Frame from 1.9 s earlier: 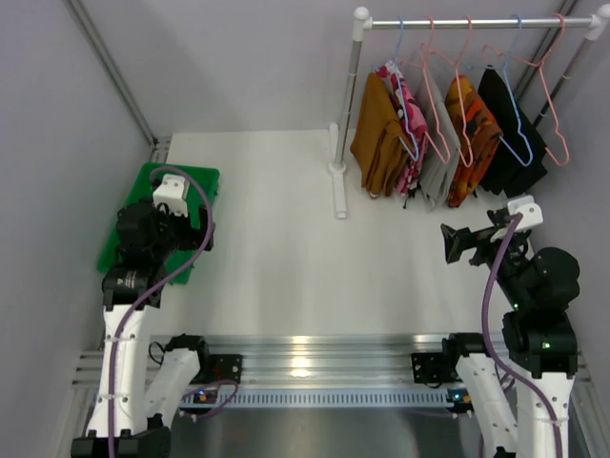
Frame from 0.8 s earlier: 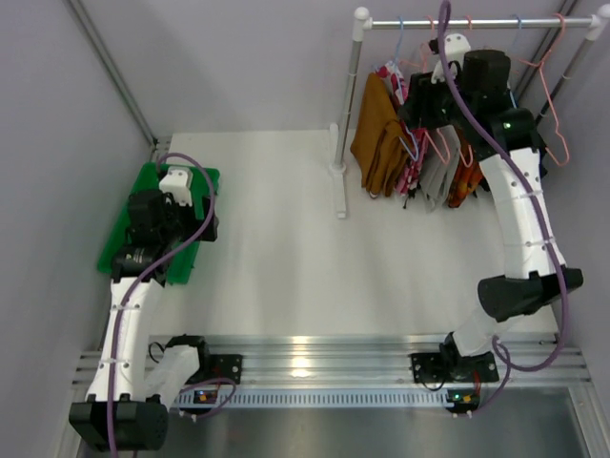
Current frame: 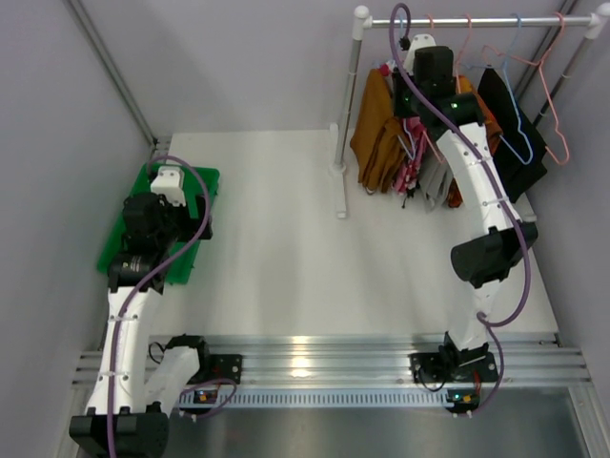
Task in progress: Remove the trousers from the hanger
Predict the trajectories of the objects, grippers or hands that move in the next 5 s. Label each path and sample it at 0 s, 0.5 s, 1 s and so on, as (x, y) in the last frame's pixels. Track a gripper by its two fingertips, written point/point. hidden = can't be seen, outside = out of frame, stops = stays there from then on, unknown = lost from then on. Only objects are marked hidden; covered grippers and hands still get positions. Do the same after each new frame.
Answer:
brown trousers: (379, 133) (377, 135) (387, 166) (391, 155) (400, 159) (392, 186) (343, 221) (299, 252) (301, 259) (299, 270) (296, 270)
light blue wire hanger: (396, 94) (394, 95) (408, 97) (411, 91) (426, 101) (414, 127) (354, 156) (310, 180) (314, 210) (314, 235) (309, 226)
robot's left gripper: (171, 216)/(208, 217) (172, 219)/(208, 218) (163, 209)/(199, 202) (164, 201)/(200, 195) (189, 197)/(223, 202) (200, 197)/(232, 209) (201, 169)/(234, 188) (263, 142)/(292, 170) (279, 163)/(279, 163) (292, 199)/(292, 200) (292, 185)/(293, 189)
robot's right gripper: (391, 104)/(394, 104) (386, 101)/(386, 101) (402, 86)/(402, 86) (408, 65)/(408, 65) (425, 86)/(425, 86) (424, 109)/(424, 109) (343, 146)/(343, 146) (297, 168)/(297, 168) (301, 182)/(302, 182) (293, 249)/(294, 244) (285, 243)/(285, 243)

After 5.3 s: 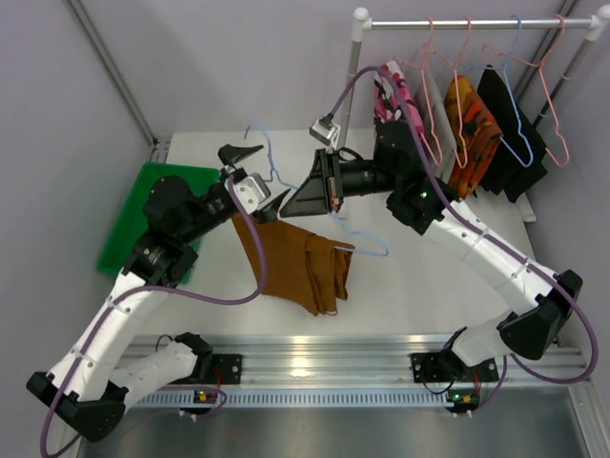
brown trousers: (294, 260) (273, 176) (289, 163) (271, 162) (268, 157) (273, 157) (265, 158) (267, 166) (257, 164) stops
light blue wire hanger: (305, 205) (285, 126) (285, 113) (273, 112) (269, 110) (271, 110) (269, 112) (268, 119) (264, 121) stops
robot's left gripper: (262, 147)/(288, 187) (201, 156)/(243, 184) (242, 180)/(274, 205) (248, 161)/(276, 174) (241, 157)/(277, 176) (250, 157)/(284, 175) (238, 156)/(269, 177) (248, 157)/(277, 182) (242, 153)/(269, 180) (242, 154)/(267, 183) (245, 152)/(261, 167)
robot's right gripper: (280, 214)/(280, 214) (261, 126)/(261, 126) (255, 111)/(255, 111) (241, 107)/(241, 107) (240, 108)/(240, 108) (240, 109)/(240, 109) (240, 111)/(240, 111) (237, 121)/(237, 121) (237, 125)/(237, 125) stops

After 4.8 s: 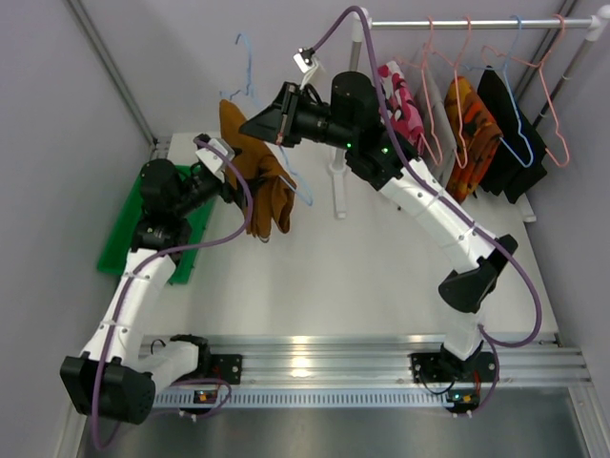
brown trousers: (255, 170) (266, 155) (262, 157) (255, 175) (244, 144) (174, 129) (116, 199) (106, 238) (137, 230) (141, 237) (141, 237)
light blue wire hanger: (264, 126) (269, 124) (277, 127) (279, 143) (296, 164) (296, 173) (297, 174) (297, 174) (296, 173) (327, 155) (356, 133)
robot's left gripper: (239, 150)/(264, 175) (257, 157)/(257, 157) (253, 154)/(253, 154) (236, 133)/(236, 133) (204, 84)/(204, 84) (117, 68)/(117, 68) (72, 160)/(72, 160) (98, 198)/(98, 198) (149, 176)/(154, 176) (155, 165)/(187, 168) (135, 135)/(179, 146)
robot's right gripper: (238, 130)/(238, 130) (237, 125)/(237, 125) (257, 128)/(257, 128) (275, 143)/(275, 143) (282, 167)/(282, 167) (285, 177)/(285, 177) (285, 176)/(285, 176) (285, 178)/(285, 178) (284, 177)/(284, 177) (331, 165)/(331, 165) (417, 183)/(417, 183)

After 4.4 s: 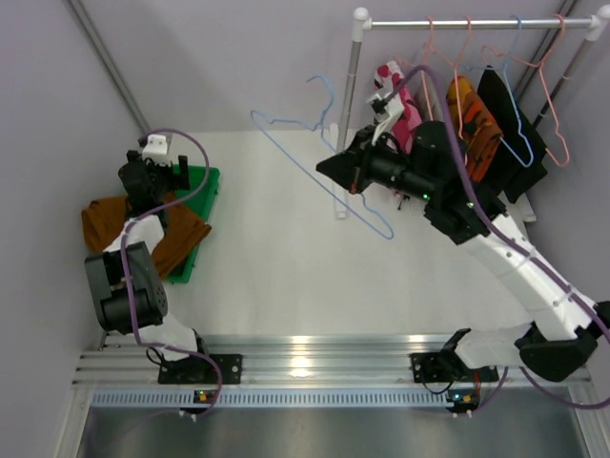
light blue wire hanger: (323, 158) (352, 136) (380, 114) (380, 75) (370, 72) (374, 85) (372, 90) (368, 90) (365, 89) (361, 88) (358, 86)
robot's left gripper: (152, 164)/(184, 167) (130, 125)/(174, 135) (147, 154)/(186, 159) (148, 164)/(187, 168) (149, 168)/(188, 172) (149, 167)/(188, 170) stops
robot's right gripper: (316, 167)/(316, 167) (410, 180)/(410, 180) (400, 133)/(400, 133) (377, 72)/(377, 72) (362, 76)/(362, 76) (359, 89)/(369, 87) (427, 60)/(454, 58) (413, 97)/(424, 102) (401, 92)/(406, 99) (394, 91)/(397, 96) (391, 98)/(391, 98)

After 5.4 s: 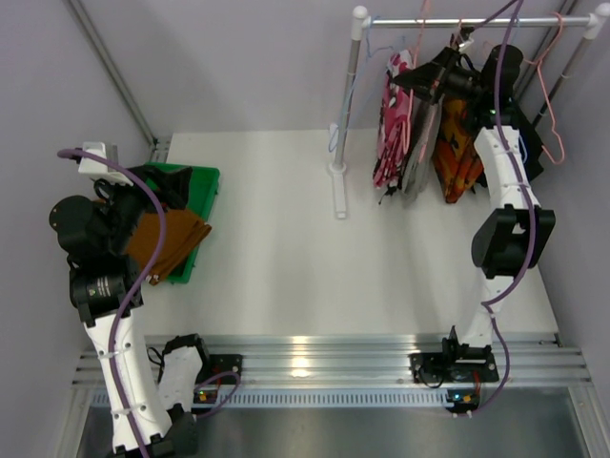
pink camouflage trousers: (394, 121) (403, 105) (398, 144) (388, 201) (336, 238) (294, 182) (275, 134) (282, 131) (276, 135) (274, 130) (278, 139)
pink wire hanger: (411, 81) (423, 69) (423, 122) (426, 212) (370, 217) (311, 157) (277, 107) (272, 101) (270, 105) (272, 103) (274, 116)
robot's left gripper: (148, 165)/(186, 166) (148, 165)/(186, 166) (145, 169)/(186, 173) (151, 189)/(193, 194) (158, 196)/(199, 203) (161, 184)/(201, 195) (203, 157)/(239, 179) (239, 173)/(273, 194) (246, 169)/(277, 187) (254, 174)/(260, 177) (252, 171)/(253, 171)
robot's right gripper: (392, 80)/(392, 80) (402, 66)/(402, 66) (402, 124)/(402, 124) (411, 229)/(411, 229) (363, 253)/(363, 253) (288, 170)/(288, 170) (247, 108)/(247, 108) (245, 108)/(245, 108) (242, 112)/(242, 112) (246, 111)/(246, 111) (248, 123)/(248, 123)

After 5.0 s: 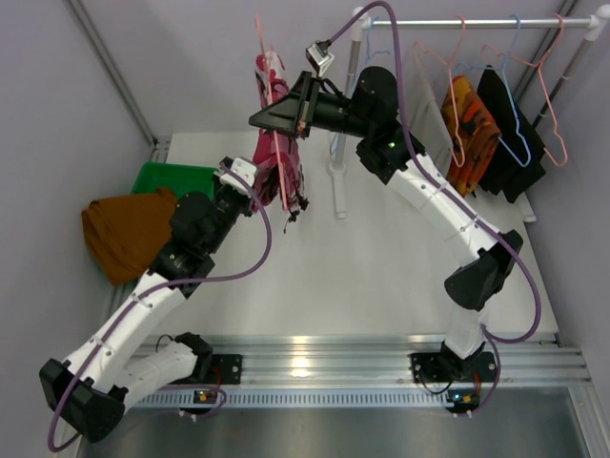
pink camouflage trousers: (278, 139) (288, 139) (287, 139) (286, 138) (282, 142) (270, 166) (233, 129) (191, 99) (80, 172) (92, 206) (98, 205)
pink wire hanger: (274, 116) (274, 115) (275, 113) (278, 113) (288, 122) (290, 150) (286, 162) (282, 174) (282, 180) (277, 178) (273, 177)
robot's left gripper: (252, 171)/(253, 171) (265, 176)/(269, 179) (270, 175)/(283, 184) (269, 169)/(271, 170) (263, 157)/(265, 158) (248, 147)/(251, 148) (195, 79)/(198, 80) (126, 32)/(130, 32) (28, 114)/(32, 112) (41, 172)/(43, 171) (51, 159)/(53, 158)
robot's right gripper: (248, 123)/(248, 123) (248, 120)/(248, 120) (248, 119)/(248, 119) (249, 118)/(249, 118) (265, 126)/(265, 126) (269, 152)/(269, 152) (276, 175)/(276, 175) (275, 191)/(275, 191) (277, 197)/(277, 197) (273, 196)/(273, 196) (268, 194)/(268, 194)

